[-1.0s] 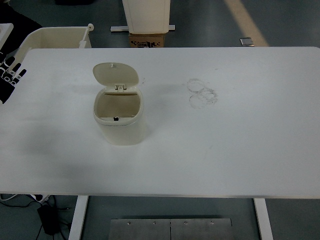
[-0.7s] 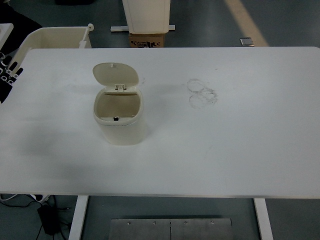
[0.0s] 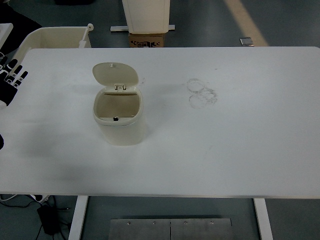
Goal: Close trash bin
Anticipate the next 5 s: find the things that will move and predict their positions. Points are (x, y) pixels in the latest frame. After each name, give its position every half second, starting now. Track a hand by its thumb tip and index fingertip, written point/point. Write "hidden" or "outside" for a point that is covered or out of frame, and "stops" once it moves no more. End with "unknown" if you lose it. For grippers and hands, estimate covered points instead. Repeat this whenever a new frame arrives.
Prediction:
small cream lidded trash bin: (119, 105) (119, 105) (119, 105) (119, 105) (119, 105) (119, 105) (119, 105) (119, 107) (119, 111) (119, 114) (119, 115)
black and white robot hand: (17, 60)/(27, 72) (17, 61)/(26, 74) (18, 60)/(26, 74) (21, 47)/(32, 62) (38, 14)/(47, 32) (78, 31)/(74, 36) (95, 60)/(90, 54) (104, 86)/(102, 71) (109, 97)/(113, 78) (108, 119)/(115, 97) (110, 130)/(119, 108)

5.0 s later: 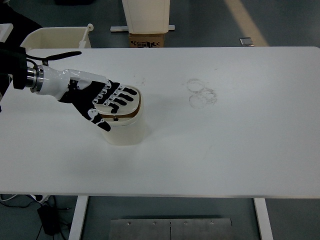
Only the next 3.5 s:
black and white robot hand: (110, 130)/(118, 107) (110, 133)/(119, 111) (110, 136)/(119, 114) (109, 137)/(118, 115) (107, 132)/(115, 111) (119, 83)/(124, 66) outside (49, 7)/(52, 5)

